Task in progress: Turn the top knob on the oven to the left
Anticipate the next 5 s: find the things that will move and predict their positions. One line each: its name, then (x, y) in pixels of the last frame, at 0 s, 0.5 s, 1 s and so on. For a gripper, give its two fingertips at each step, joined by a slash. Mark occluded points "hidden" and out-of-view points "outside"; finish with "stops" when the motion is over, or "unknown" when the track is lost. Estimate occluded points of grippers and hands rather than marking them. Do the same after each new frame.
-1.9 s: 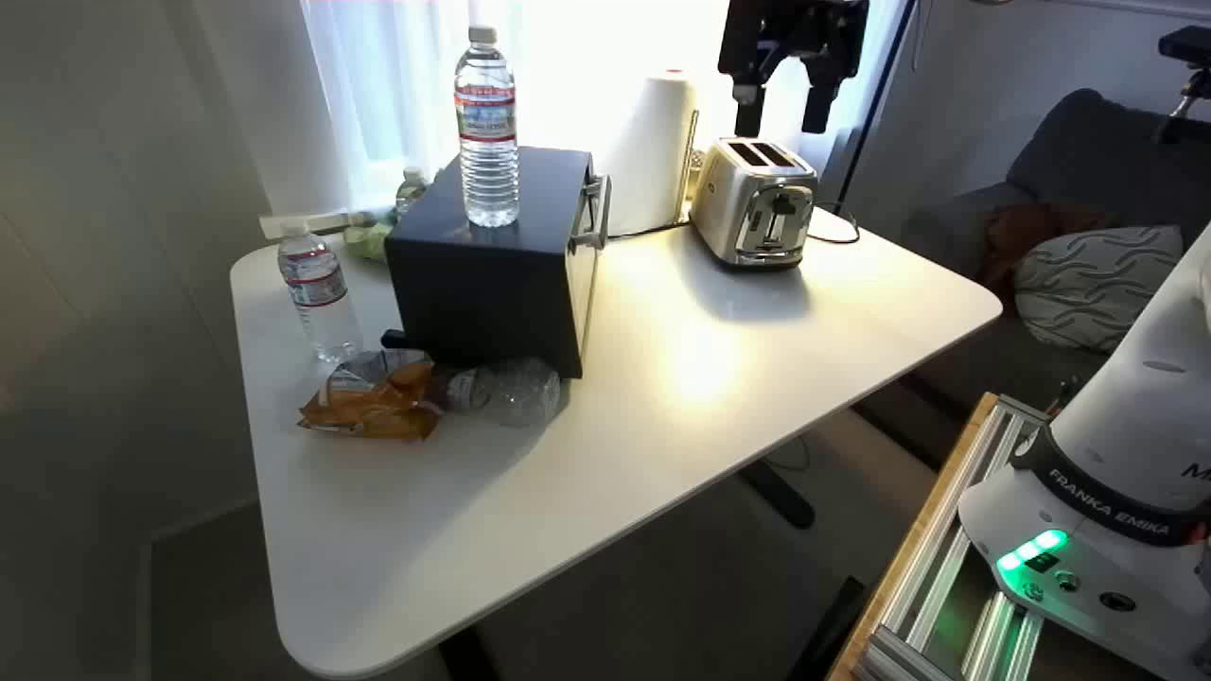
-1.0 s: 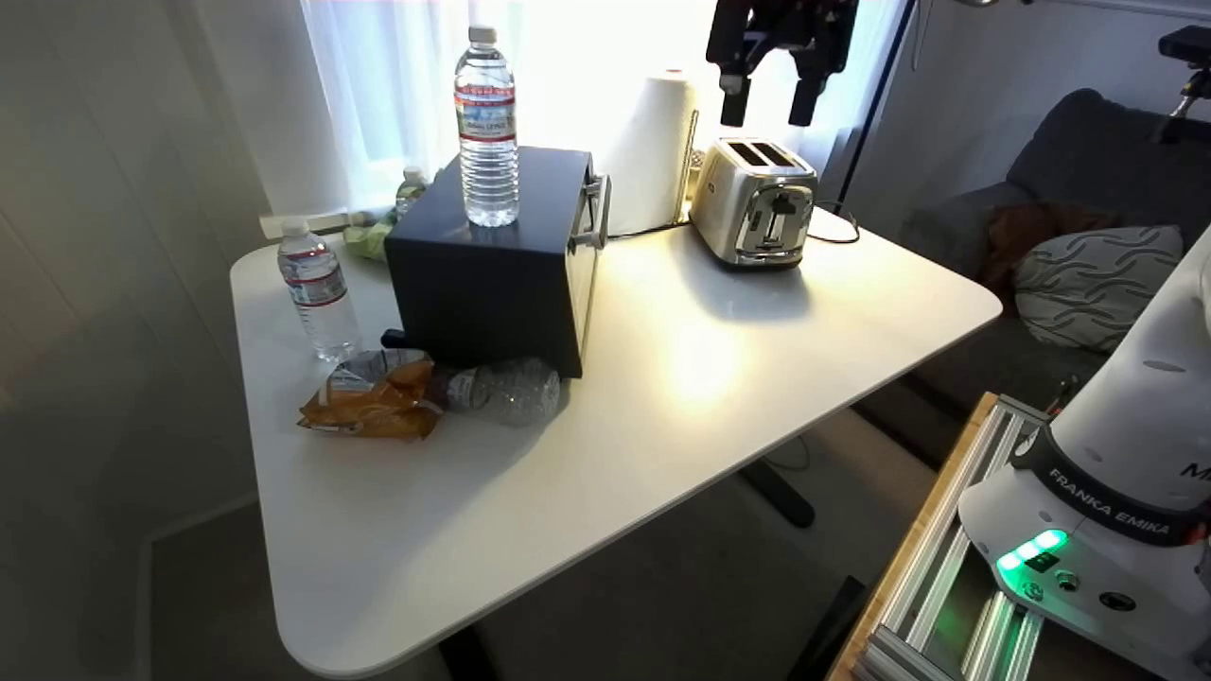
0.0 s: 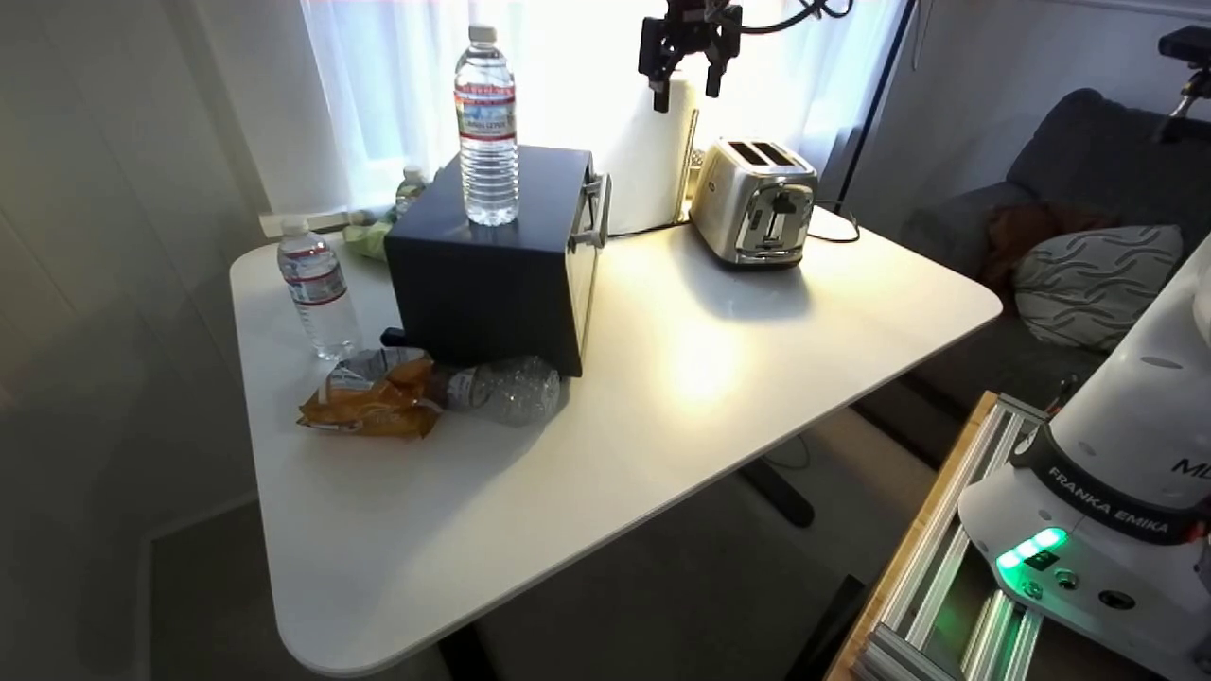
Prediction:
gripper: (712, 96)/(664, 110) (703, 101)/(658, 116) (700, 114)/(664, 131) (675, 141)/(650, 157) (654, 147)/(630, 163) (644, 155)/(620, 170) (636, 156)/(613, 172) (635, 158)/(612, 173) (633, 165)/(611, 178) (633, 168)/(611, 181) (633, 175)/(611, 188)

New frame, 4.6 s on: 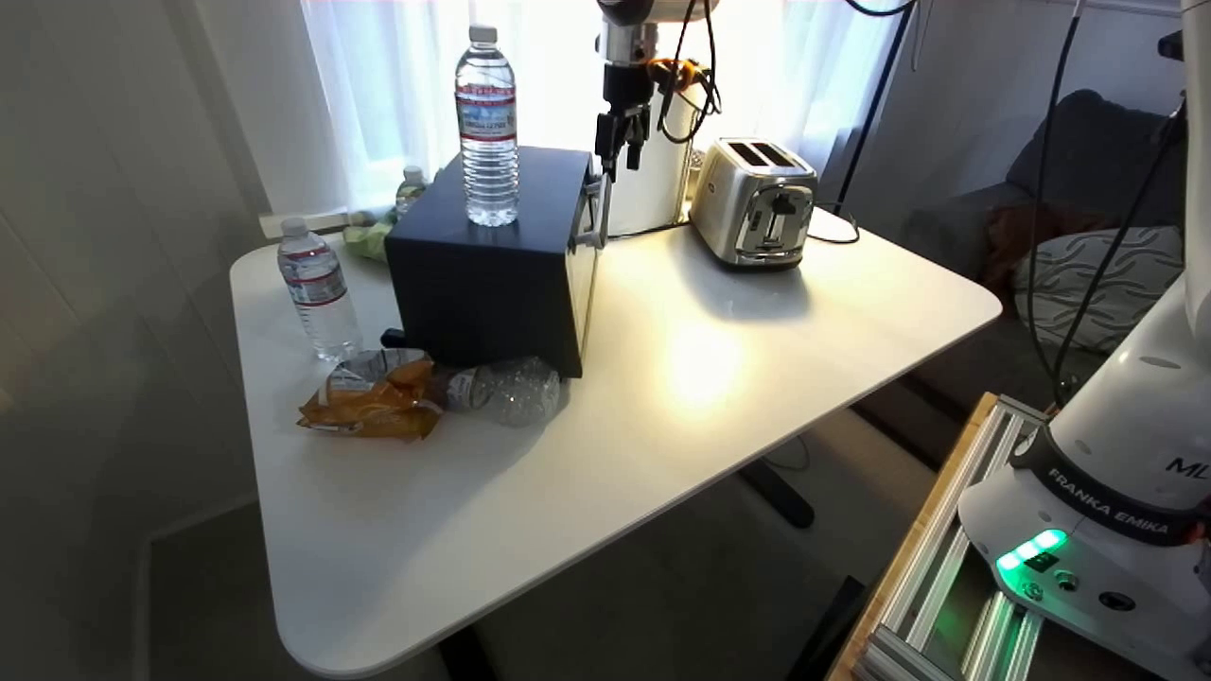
gripper: (633, 168)/(611, 182) (634, 178)/(612, 191) (641, 192)/(619, 204) (647, 168)/(621, 178) (638, 144)/(611, 154) (637, 154)/(612, 166) (631, 161)/(606, 173) (630, 162)/(605, 174) (627, 166)/(603, 178) stops

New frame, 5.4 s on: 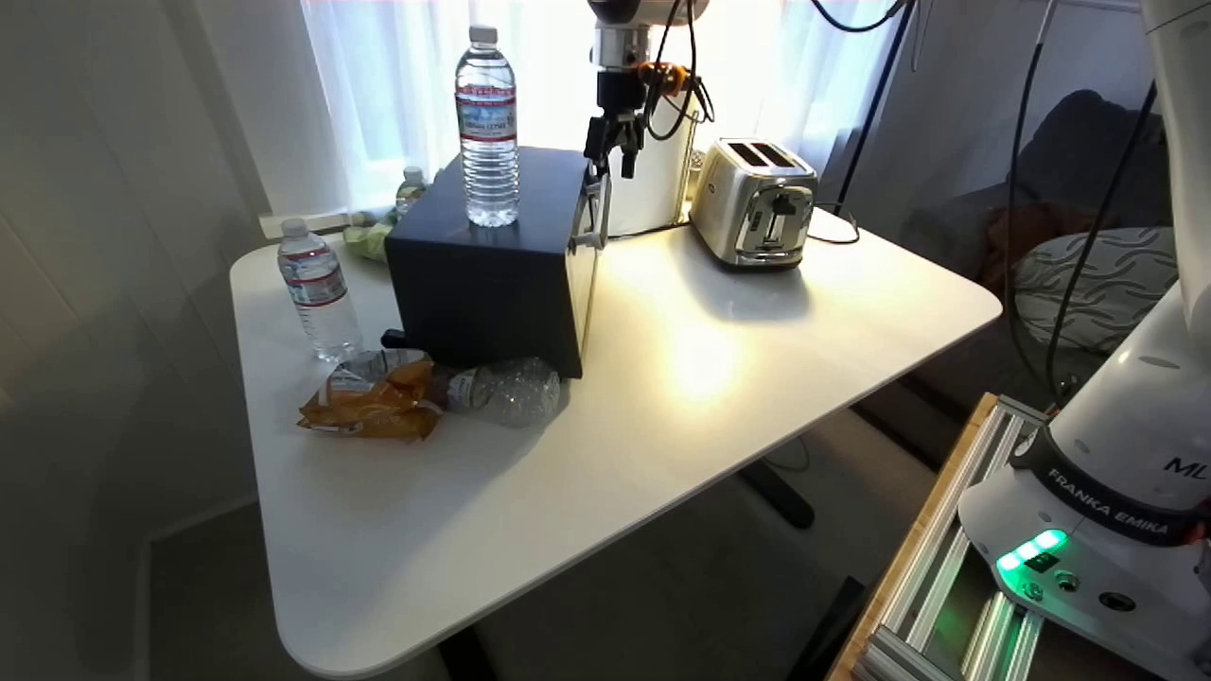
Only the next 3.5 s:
gripper: (628, 177)/(605, 186) (629, 180)/(604, 188) (629, 182)/(605, 190) (629, 183)/(605, 190) (635, 159)/(607, 163) (666, 105)/(630, 107) (710, 62)/(678, 63) (749, 85)/(717, 88)

